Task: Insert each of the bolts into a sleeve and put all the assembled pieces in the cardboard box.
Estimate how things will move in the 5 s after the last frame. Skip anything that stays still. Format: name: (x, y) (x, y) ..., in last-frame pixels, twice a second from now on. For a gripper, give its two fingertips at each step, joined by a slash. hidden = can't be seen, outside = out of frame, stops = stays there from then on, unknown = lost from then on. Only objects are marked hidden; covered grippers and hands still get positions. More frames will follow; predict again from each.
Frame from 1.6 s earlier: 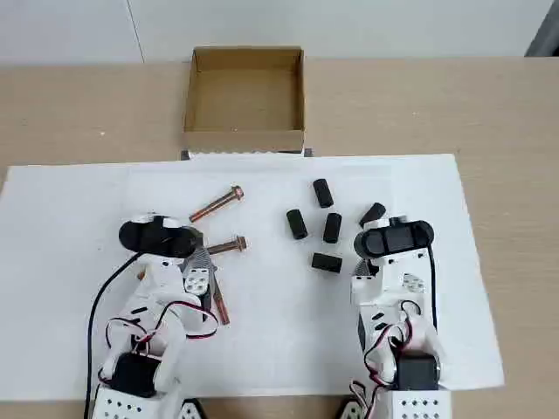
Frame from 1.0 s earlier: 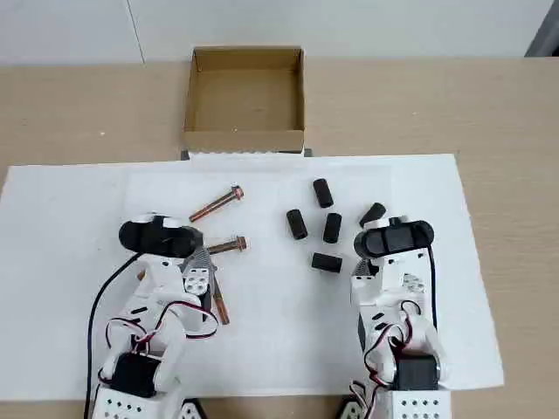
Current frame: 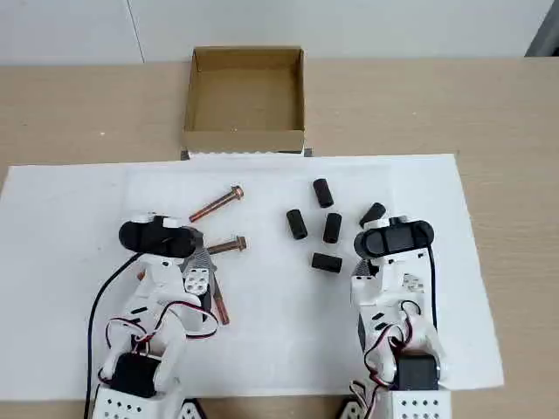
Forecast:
left gripper: (188, 229)/(195, 229) (188, 229)/(195, 229) (188, 229)/(195, 229) (186, 228)/(193, 228) (176, 229)/(184, 230) (158, 231)/(166, 231) (121, 215)/(130, 215) (110, 199)/(120, 199) (124, 179)/(134, 179) (136, 175)/(147, 175) (136, 179)/(147, 180)
right gripper: (365, 248)/(372, 246) (365, 248)/(372, 246) (365, 248)/(372, 246) (365, 248)/(372, 246) (365, 248)/(372, 246) (365, 248)/(372, 246) (365, 248)/(372, 246) (367, 246)/(374, 244) (374, 236)/(381, 234) (382, 211)/(390, 210) (382, 194)/(391, 193)

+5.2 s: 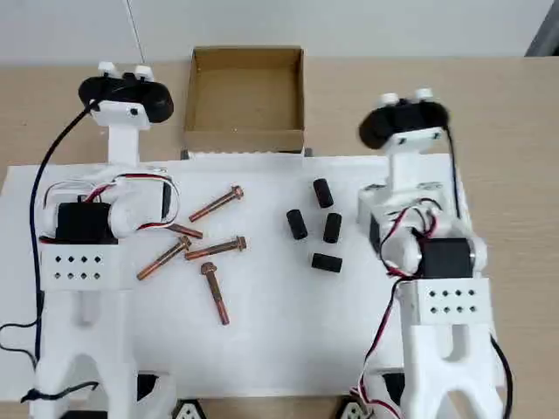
black sleeve: hidden hidden hidden (372, 216) (372, 216) (372, 216) (370, 216) (367, 215) (368, 215) (372, 216) (376, 232)
left gripper: (135, 182)/(147, 183) (148, 191)/(160, 192) (154, 199)/(165, 200) (159, 205)/(169, 206) (159, 205)/(169, 206) (159, 208)/(170, 208) (160, 211)/(171, 212) (161, 213)/(171, 214) (160, 207)/(170, 209) (158, 196)/(169, 198) (193, 187)/(204, 192)
right gripper: (383, 194)/(391, 192) (377, 212)/(387, 211) (374, 210)/(388, 214) (367, 208)/(389, 216) (356, 207)/(387, 218) (352, 209)/(384, 219) (346, 212)/(380, 221) (347, 209)/(377, 218) (353, 209)/(379, 217) (360, 212)/(383, 217) (362, 231)/(387, 232)

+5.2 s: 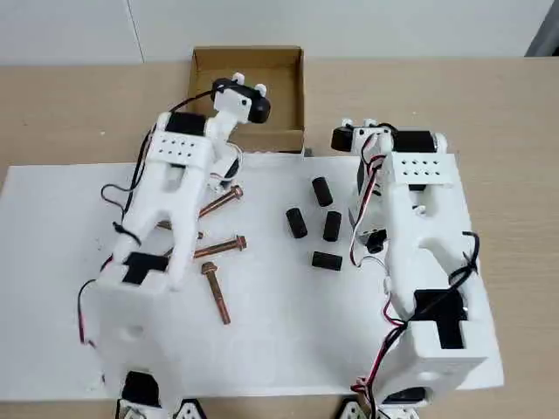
copper bolt: (217, 203) (217, 203) (217, 204) (217, 204) (217, 202) hidden hidden hidden hidden (238, 181) (222, 196)
left gripper: (204, 189)/(215, 196) (205, 189)/(222, 202) (204, 190)/(224, 210) (206, 192)/(223, 212) (209, 194)/(220, 208) (207, 198)/(214, 208) (208, 198)/(215, 208) (209, 189)/(216, 199) (225, 165)/(233, 173) (236, 168)/(246, 176) (217, 173)/(231, 178)
right gripper: (362, 240)/(387, 240) (362, 240)/(387, 240) (361, 246)/(385, 249) (361, 246)/(385, 249) (361, 246)/(385, 249) (361, 246)/(385, 249) (361, 246)/(385, 249) (363, 242)/(387, 245) (372, 227)/(393, 226) (372, 239)/(393, 235) (364, 233)/(385, 230)

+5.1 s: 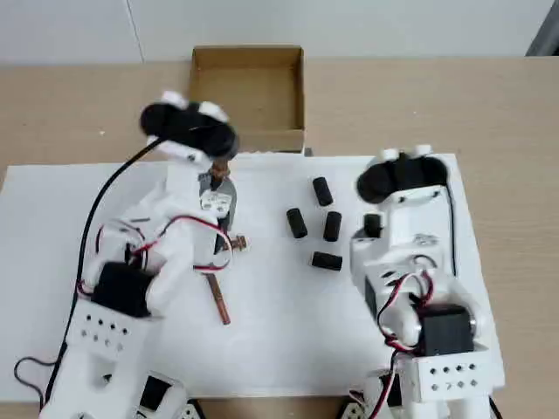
copper bolt: (218, 200) (222, 210) (228, 212) (235, 214) (243, 216) (252, 221) (266, 240) (270, 250) (269, 238) (277, 250) (308, 233)
black sleeve: (373, 229) hidden hidden hidden (273, 251) (273, 251) hidden (269, 247) (273, 244) (275, 247) (307, 230)
left gripper: (212, 175)/(226, 179) (204, 186)/(220, 183) (206, 193)/(222, 186) (214, 196)/(229, 189) (222, 199)/(237, 191) (232, 205)/(247, 197) (249, 224)/(266, 221) (252, 236)/(269, 233) (249, 223)/(281, 236) (246, 220)/(286, 234) (185, 185)/(230, 181)
right gripper: (362, 231)/(383, 228) (310, 238)/(330, 230) (284, 247)/(302, 236) (273, 252)/(291, 240) (265, 256)/(282, 244) (265, 256)/(282, 244) (263, 255)/(280, 243) (262, 255)/(279, 242) (265, 251)/(282, 238) (266, 252)/(285, 240) (297, 237)/(317, 227)

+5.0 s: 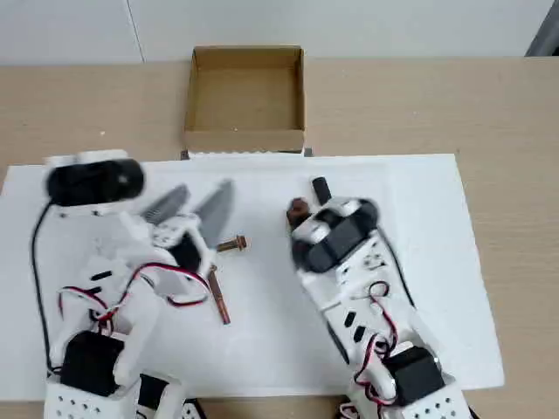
copper bolt: (308, 233) (306, 172) (304, 111) (292, 79) (285, 78) hidden (284, 116) (284, 116) hidden (284, 116) (284, 116)
black sleeve: (307, 230) (305, 169) (303, 108) (292, 77) (285, 77) hidden (285, 120) hidden hidden (285, 120) (285, 120)
left gripper: (185, 185)/(230, 181) (174, 201)/(204, 198) (163, 216)/(178, 216) (165, 226)/(174, 226) (170, 230)/(179, 231) (178, 234)/(187, 236) (177, 234)/(186, 235) (171, 233)/(180, 234) stops
right gripper: (297, 237)/(317, 227) (296, 175)/(315, 167) (295, 112)/(312, 106) (284, 80)/(300, 75) (276, 82)/(294, 76) (273, 92)/(297, 85) (277, 118)/(303, 115) (280, 166)/(308, 161) (282, 210)/(311, 205) (280, 222)/(304, 216) (281, 227)/(301, 221)

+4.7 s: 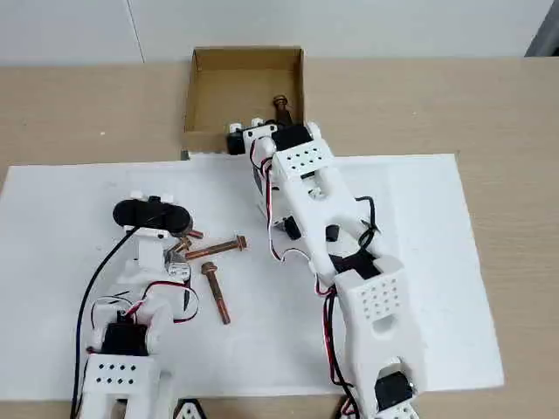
black sleeve: (292, 226) (292, 227) (291, 194) hidden (381, 260) (385, 263) (387, 264) stops
left gripper: (170, 233)/(179, 234) (170, 233)/(179, 234) (170, 233)/(179, 234) (156, 214)/(175, 216) (168, 210)/(194, 218) (189, 227)/(212, 242) (201, 237)/(218, 257) (209, 240)/(222, 259) (213, 243)/(221, 257) (217, 223)/(224, 233) (235, 185)/(244, 195)
right gripper: (279, 227)/(301, 221) (281, 228)/(301, 222) (281, 196)/(301, 190) (315, 213)/(337, 208) (355, 248)/(377, 245) (373, 263)/(395, 262) (374, 263)/(398, 262) stops

